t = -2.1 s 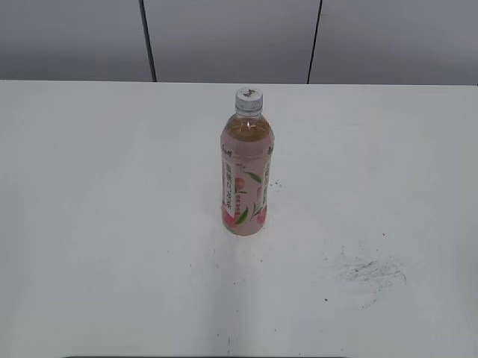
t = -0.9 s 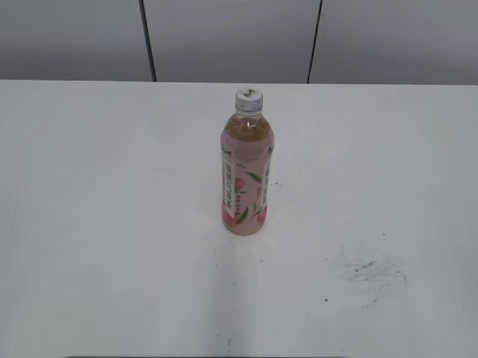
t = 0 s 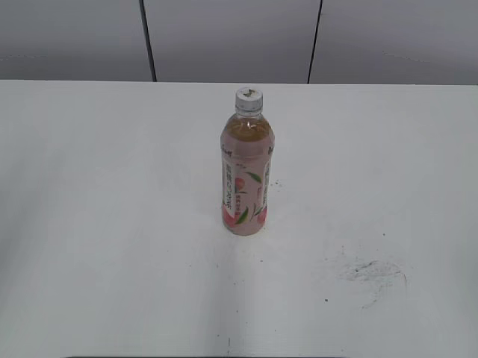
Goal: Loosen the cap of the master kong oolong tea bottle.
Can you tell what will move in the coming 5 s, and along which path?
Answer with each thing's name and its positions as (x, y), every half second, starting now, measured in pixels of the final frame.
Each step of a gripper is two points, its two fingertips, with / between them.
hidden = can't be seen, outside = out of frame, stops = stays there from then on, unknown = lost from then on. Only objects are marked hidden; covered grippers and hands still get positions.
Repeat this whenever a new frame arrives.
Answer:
pink-labelled oolong tea bottle: (246, 169) (246, 169) (246, 169) (246, 169) (246, 169) (246, 168) (246, 168) (249, 170) (263, 183) (270, 193) (273, 198)
white bottle cap: (249, 99) (249, 99) (249, 99) (249, 99) (249, 99) (248, 99) (248, 99) (252, 100) (269, 109) (277, 118) (280, 125)
robot's left gripper: outside (47, 71)/(82, 82) (170, 135)/(200, 156) (200, 175)/(228, 202) (218, 150)/(246, 174) (234, 157)/(262, 181) (245, 155)/(270, 175) (248, 157)/(268, 173) (269, 169)/(286, 192) (273, 177)/(289, 199) (276, 186)/(291, 209)

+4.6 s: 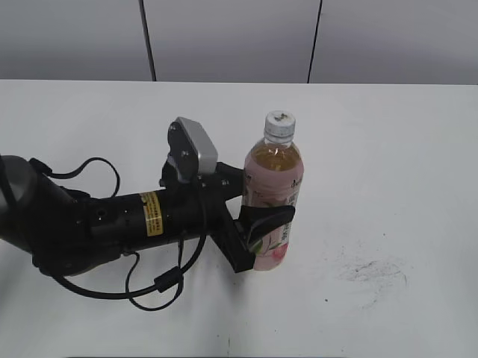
robot's right gripper: outside outside outside outside (470, 159)/outside (320, 112)/(359, 105) (268, 117)/(309, 110) (265, 125)/(305, 119) (270, 126)/(291, 122) (281, 136)/(282, 118) (274, 145)/(270, 112)

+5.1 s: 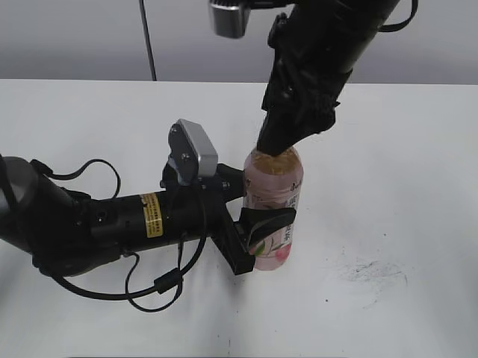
robot's right gripper: (266, 145)/(268, 112) (269, 101)/(310, 93) (253, 120)/(295, 116) (264, 120)/(286, 117) (268, 126)/(274, 110) (267, 124)/(264, 110) (252, 132)/(265, 101) (245, 101)/(294, 98) (253, 121)/(303, 120) (273, 119)/(288, 118) (266, 121)/(292, 116)

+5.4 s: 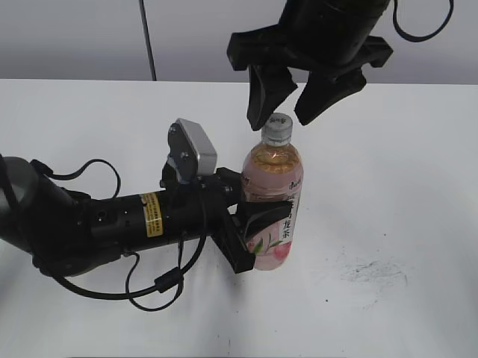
robot's right gripper: (257, 122)/(295, 117) (261, 131)/(286, 128) (274, 138)/(277, 120) (280, 144)/(276, 114) (249, 96)/(294, 85) (256, 115)/(303, 114) (263, 121)/(290, 120) (261, 126)/(281, 120) (267, 132)/(270, 115) (267, 135)/(268, 115) (252, 124)/(270, 96)

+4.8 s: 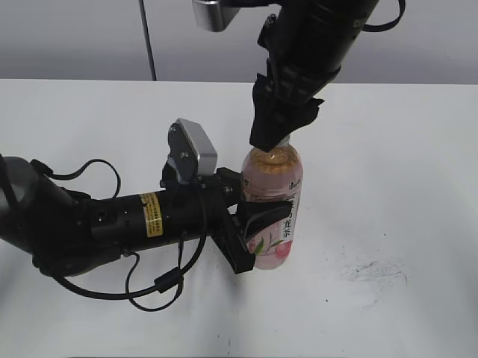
robot's right gripper: (262, 141)/(270, 114) (234, 84)/(283, 83) (251, 125)/(297, 123) (264, 128)/(284, 122) (278, 132)/(272, 113) (276, 133)/(270, 113) (259, 130)/(264, 97) (254, 75)/(304, 73) (260, 118)/(308, 114) (265, 125)/(291, 122) (271, 132)/(279, 116)

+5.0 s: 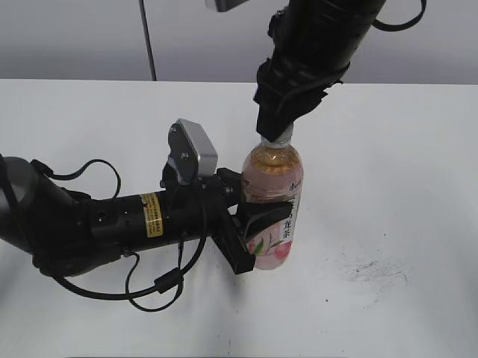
white bottle cap: (278, 127) (272, 101) (304, 82) (392, 180) (401, 236) (392, 253) (389, 258) stops
robot's left gripper: (279, 189)/(289, 205) (279, 187)/(289, 203) (279, 188)/(289, 204) (279, 188)/(289, 204) (279, 188)/(289, 204) (279, 188)/(289, 204) (276, 181)/(296, 212) (267, 188)/(287, 220) (211, 205)/(230, 234) (116, 123)/(147, 134) outside/(33, 101)
robot's right gripper: (270, 131)/(281, 117) (274, 123)/(270, 103) (282, 93)/(287, 75) (412, 173)/(433, 169) (386, 255)/(405, 253) (376, 252)/(408, 247) (376, 258)/(415, 252) (381, 246)/(420, 240) (383, 231)/(424, 225) (384, 224)/(425, 219) (410, 219)/(453, 211)

